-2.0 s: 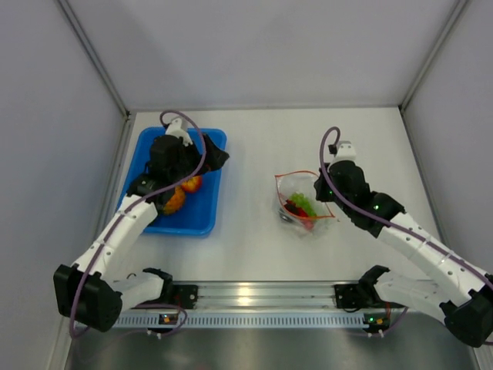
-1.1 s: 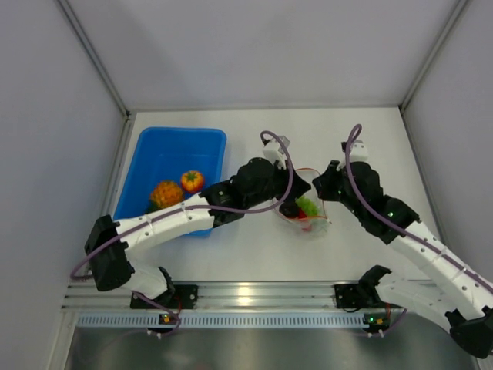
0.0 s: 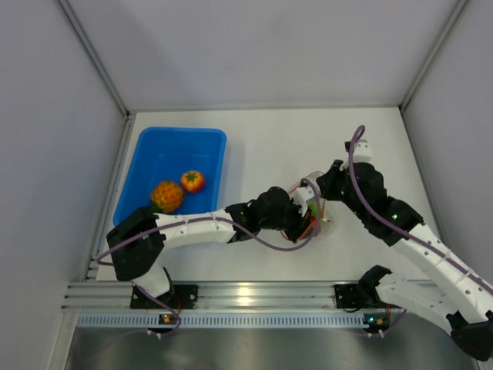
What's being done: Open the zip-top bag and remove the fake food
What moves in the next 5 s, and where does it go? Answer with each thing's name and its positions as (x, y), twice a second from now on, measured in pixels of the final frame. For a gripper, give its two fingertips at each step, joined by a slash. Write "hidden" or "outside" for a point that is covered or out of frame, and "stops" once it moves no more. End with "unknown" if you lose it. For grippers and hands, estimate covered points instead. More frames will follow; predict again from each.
red chili pepper: (310, 224) (317, 217) (312, 212) (306, 213) (305, 213) (306, 214) (308, 213) (309, 212) (310, 210) (311, 206) (311, 201)
green grape bunch: (315, 213) hidden hidden (313, 205) (315, 211) (320, 214) (324, 216) (326, 217) (325, 216) (321, 215) (319, 219)
robot's left gripper: (316, 234)/(316, 234) (314, 237)/(314, 237) (305, 229)/(305, 229) (295, 217)/(296, 218) (292, 204)/(302, 207) (298, 202)/(311, 206) (302, 216)/(313, 220) (307, 221)/(314, 223) (305, 220)/(312, 222) (303, 217)/(310, 220) (300, 221)/(307, 225)
robot's right gripper: (318, 178)/(318, 178) (318, 177)/(318, 177) (313, 180)/(313, 180) (311, 187)/(311, 187) (313, 190)/(313, 190) (322, 189)/(322, 189) (325, 191)/(325, 191) (326, 194)/(326, 194) (328, 194)/(328, 194) (323, 184)/(323, 184) (328, 170)/(328, 170)

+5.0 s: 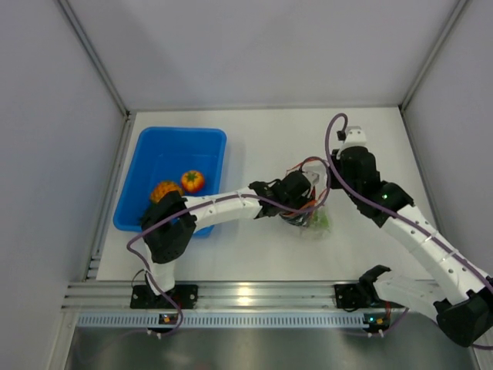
clear zip-top bag with orange seal: (308, 200) (304, 206) (304, 207) (302, 211) (298, 214) (294, 217) (298, 216) (299, 218) (302, 216) (306, 214) (310, 211)
red chili pepper: (311, 201) (309, 197) (310, 190) (309, 190) (308, 189) (306, 179) (310, 166) (312, 151) (287, 139) hidden hidden
green grape bunch: (319, 219) (313, 225) (313, 226) (308, 231) (305, 236) (299, 240) (304, 234) (301, 241) (306, 238) (310, 232) (314, 225)
dark purple round fruit: (293, 217) (289, 220) (290, 220) (286, 227) (282, 234) (275, 237) (278, 228) (276, 236) (280, 229) (285, 225) (290, 222)
robot's left gripper: (300, 222)/(307, 225) (299, 211)/(306, 215) (299, 210)/(306, 213) (296, 216)/(303, 220) (296, 217)/(302, 221) (295, 206)/(302, 210) (303, 189)/(311, 193) (310, 176)/(318, 179) (290, 162)/(299, 164) (208, 148)/(216, 145) (174, 165)/(181, 161)
robot's right gripper: (328, 170)/(328, 170) (322, 177)/(322, 177) (327, 180)/(327, 180) (325, 173)/(325, 173) (319, 175)/(319, 175) (314, 180)/(314, 180) (317, 180)/(317, 180) (319, 186)/(319, 186) (324, 184)/(324, 184) (330, 182)/(330, 182) (331, 180)/(331, 180)

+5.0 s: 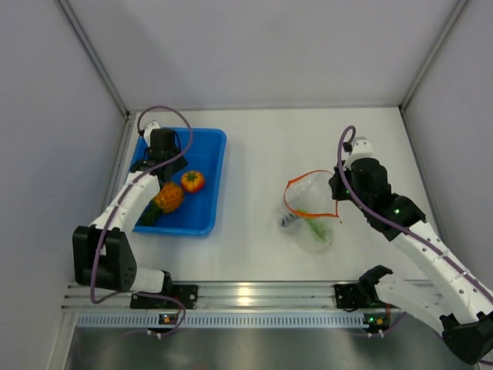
clear zip-top bag with orange seal: (310, 211) (311, 211) (313, 210) (315, 205) (313, 203) (312, 203) (314, 203) (311, 205) (306, 202) (300, 198) (294, 191)
green grape bunch: (314, 225) (315, 225) (316, 223) (320, 216) (324, 213) (326, 215) (327, 214) (325, 210) (315, 199) (309, 201) (290, 202)
dark purple round fruit: (290, 222) (290, 222) (294, 220) (300, 213) (303, 208) (302, 208) hidden hidden hidden hidden hidden
robot's left gripper: (174, 166)/(182, 161) (174, 168)/(192, 156) (205, 148)/(222, 142) (277, 160)/(291, 164) (331, 189)/(331, 189) (323, 209)/(323, 209) (321, 225)/(321, 225) (317, 236)/(317, 236) (305, 220)/(305, 220) (293, 210)/(293, 210) (279, 207)/(283, 209)
robot's right gripper: (331, 180)/(331, 180) (332, 181)/(332, 181) (331, 180)/(331, 180) (332, 176)/(332, 176) (328, 174)/(328, 174) (326, 172)/(326, 172) (325, 171)/(325, 171) (319, 173)/(319, 173) (322, 179)/(322, 179) (314, 186)/(314, 186) (304, 194)/(304, 194)

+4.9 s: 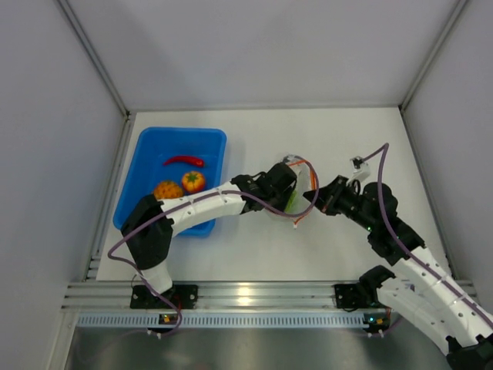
clear zip-top bag with orange seal: (294, 190) (292, 192) (292, 194) (293, 195) (295, 196) (299, 195) (297, 199) (297, 200) (300, 197) (307, 195) (310, 194)
green grape bunch: (290, 201) (290, 208) (291, 212) (293, 212) (295, 214) (297, 216) (295, 213) (295, 208) (302, 191) (304, 184) (298, 181)
dark purple round fruit: hidden (274, 210) (275, 210) (277, 210) (280, 210) (284, 211) (284, 210) (283, 209) (282, 206) hidden (313, 191)
robot's left gripper: (281, 207)/(284, 208) (278, 211)/(285, 214) (280, 214)/(292, 219) (285, 220)/(290, 222) (287, 219)/(290, 220) (291, 219)/(294, 220) (291, 213)/(293, 215) (289, 209)/(292, 210) (297, 185)/(300, 186) (301, 182)/(305, 183) (291, 179)/(294, 180)
robot's right gripper: (305, 193)/(305, 193) (302, 195)/(302, 195) (304, 197)/(304, 197) (305, 198)/(305, 198) (311, 191)/(311, 191) (317, 181)/(317, 181) (317, 179)/(317, 179) (317, 179)/(317, 179) (310, 177)/(310, 177) (317, 179)/(317, 179) (321, 181)/(321, 181)

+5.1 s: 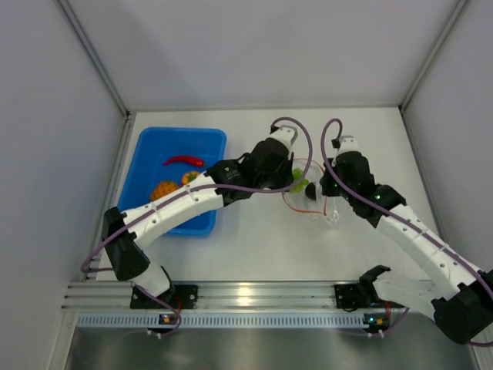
green grape bunch: (297, 180) (262, 171) (222, 166) (195, 169) (201, 178) (207, 184) (207, 184) hidden hidden hidden (207, 182)
dark purple round fruit: (313, 191) (313, 190) (314, 190) (314, 190) (314, 190) (313, 191) (311, 193) (306, 196) stops
red-orange tomato: (193, 182) hidden (193, 182) (193, 182) (185, 175) (174, 164) hidden (171, 161) stops
robot's left gripper: (288, 178)/(291, 179) (242, 160)/(246, 160) (211, 149)/(214, 149) (187, 153)/(191, 152) (179, 159)/(201, 154) (206, 158)/(225, 154) (252, 168)/(270, 170) (272, 176)/(288, 179) (268, 182)/(280, 184) (266, 187)/(266, 187) (265, 182)/(265, 183)
robot's right gripper: (321, 181)/(321, 181) (323, 180)/(323, 180) (324, 180)/(324, 180) (325, 180)/(325, 180) (324, 181)/(324, 181) (316, 185)/(316, 185) (312, 182)/(312, 182) (314, 178)/(314, 178) (315, 178)/(315, 178) (334, 180)/(334, 180) (330, 181)/(331, 181)

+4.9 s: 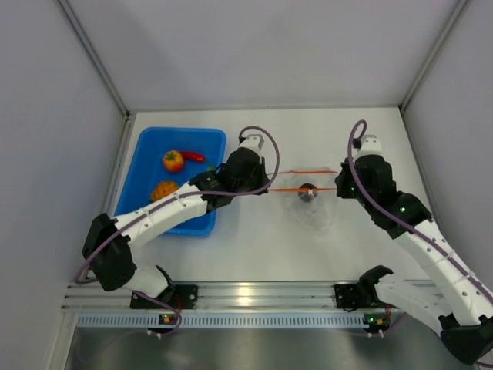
clear zip-top bag with orange seal: (305, 198) (299, 196) (301, 195) (305, 195) (307, 198) (307, 200) (297, 200) (295, 201) (292, 205) (291, 209) (292, 213)
dark purple round fruit: (307, 192) (300, 195) (298, 196) (293, 197) (294, 199) (293, 200) (286, 206) (283, 210) (281, 215) (284, 220) (285, 222)
robot's left gripper: (267, 183)/(267, 183) (273, 188)/(273, 188) (280, 185)/(280, 185) (288, 185)/(289, 185) (288, 187)/(288, 187) (284, 192)/(284, 192) (282, 189)/(282, 189) (277, 196)/(277, 196) (269, 199)/(270, 199) (267, 201)/(267, 201) (266, 202)/(266, 202)
robot's right gripper: (338, 178)/(338, 178) (316, 180)/(320, 180) (309, 164)/(313, 163) (297, 170)/(299, 170) (288, 177)/(289, 177) (287, 181)/(288, 182) (284, 190)/(287, 190) (277, 197)/(282, 197) (274, 205)/(288, 203) (274, 216)/(291, 213) (275, 221)/(291, 219)

